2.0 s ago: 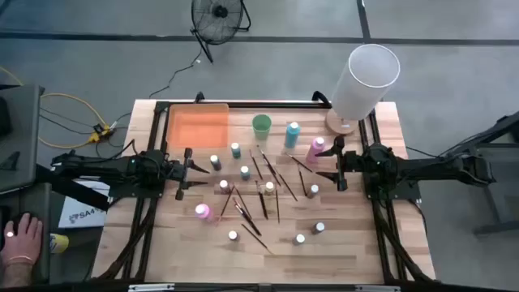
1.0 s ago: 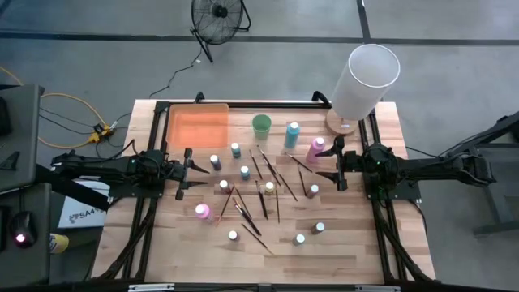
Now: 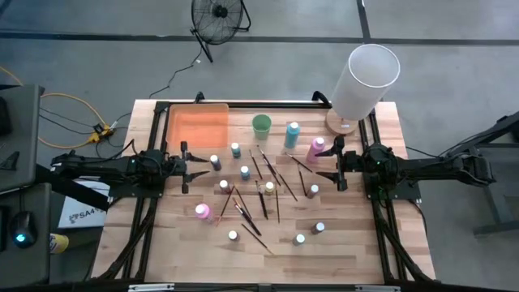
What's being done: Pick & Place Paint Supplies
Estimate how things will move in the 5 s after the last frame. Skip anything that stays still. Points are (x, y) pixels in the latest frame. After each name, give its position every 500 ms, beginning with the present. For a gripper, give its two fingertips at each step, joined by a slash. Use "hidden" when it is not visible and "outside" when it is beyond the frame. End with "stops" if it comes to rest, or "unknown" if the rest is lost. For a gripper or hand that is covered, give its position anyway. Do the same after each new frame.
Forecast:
robot's left gripper: (210, 163)/(210, 172) (210, 163)/(210, 172) (209, 164)/(207, 172) (210, 160)/(209, 167) (214, 153)/(218, 166) (211, 150)/(218, 161) (207, 155)/(217, 164) (209, 155)/(219, 163) (209, 155)/(219, 164) (211, 156)/(220, 165) (212, 160)/(217, 164)

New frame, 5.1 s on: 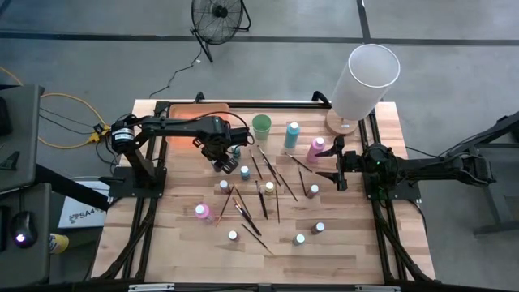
small black paint bottle: (216, 164) (209, 147) (202, 131) (195, 114) (187, 117) stops
robot's left gripper: (213, 160)/(217, 164) (214, 155)/(218, 159) (199, 121)/(204, 124) (189, 111)/(194, 112) (181, 114)/(186, 114) (181, 115)/(187, 115) (183, 116)/(189, 115) (180, 116)/(187, 115) (178, 115)/(190, 115) (200, 110)/(211, 112) (225, 128)/(235, 132)

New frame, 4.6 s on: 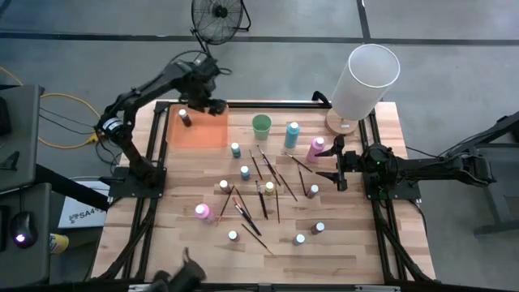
small teal paint bottle: (236, 151) (236, 151) (236, 151) (236, 151) (234, 150) (232, 148) (230, 147) (210, 122) (190, 128) (184, 124) (185, 124)
robot's left gripper: (206, 114)/(216, 117) (227, 130)/(237, 136) (228, 141)/(240, 149) (231, 144)/(240, 150) (231, 145)/(239, 151) (231, 146)/(236, 150) (227, 139)/(231, 142) (202, 118)/(208, 120) (182, 127)/(188, 128) (179, 124)/(184, 123) (180, 122)/(186, 122)

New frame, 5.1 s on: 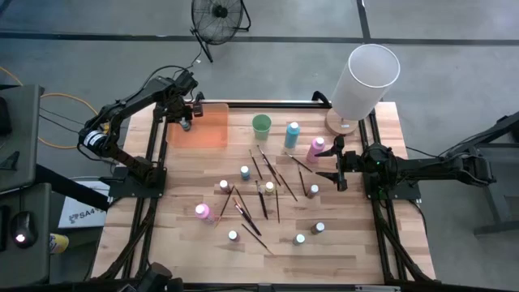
robot's left gripper: (180, 123)/(186, 122) (179, 129)/(185, 128) (179, 125)/(184, 124) (175, 126)/(186, 123) (178, 121)/(188, 118) (201, 143)/(210, 146) (191, 168)/(198, 176) (185, 190)/(185, 203) (194, 196)/(189, 209) (202, 200)/(196, 213) (205, 204)/(199, 216)

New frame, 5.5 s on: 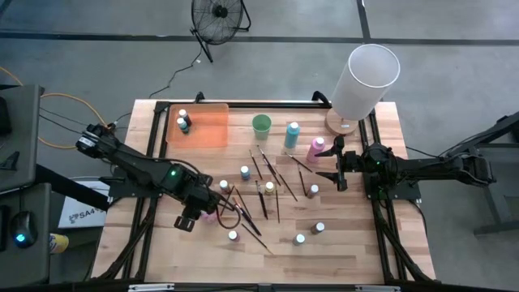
large pink paint bottle: (207, 213) (204, 211) (200, 199) (202, 165) (200, 131) (197, 115) (195, 110) (192, 109) stops
robot's left gripper: (204, 205)/(201, 213) (203, 206)/(200, 213) (199, 194)/(197, 201) (203, 159)/(204, 165) (197, 115)/(202, 119) (195, 101)/(200, 103) (189, 99)/(194, 100) (186, 99)/(193, 100) (184, 100)/(194, 101) (182, 96)/(192, 97) (197, 119)/(204, 125)

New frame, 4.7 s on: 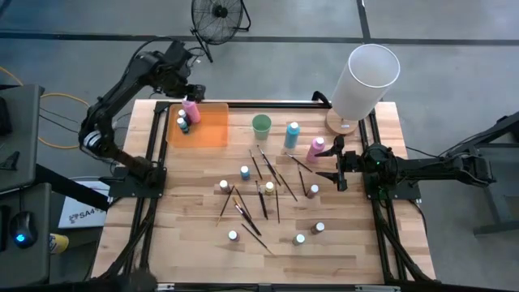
small brown paint bottle: (225, 187) (225, 187) (225, 187) (225, 187) (225, 187) (225, 187) (222, 181) (208, 147) (190, 132) (187, 135) (187, 135)
robot's left gripper: (185, 98)/(195, 101) (205, 132)/(211, 140) (215, 164)/(218, 174) (222, 175)/(223, 191) (225, 179)/(226, 193) (226, 183)/(226, 189) (219, 174)/(222, 179) (203, 134)/(207, 138) (188, 124)/(194, 126) (184, 131)/(190, 132) (181, 129)/(187, 129)

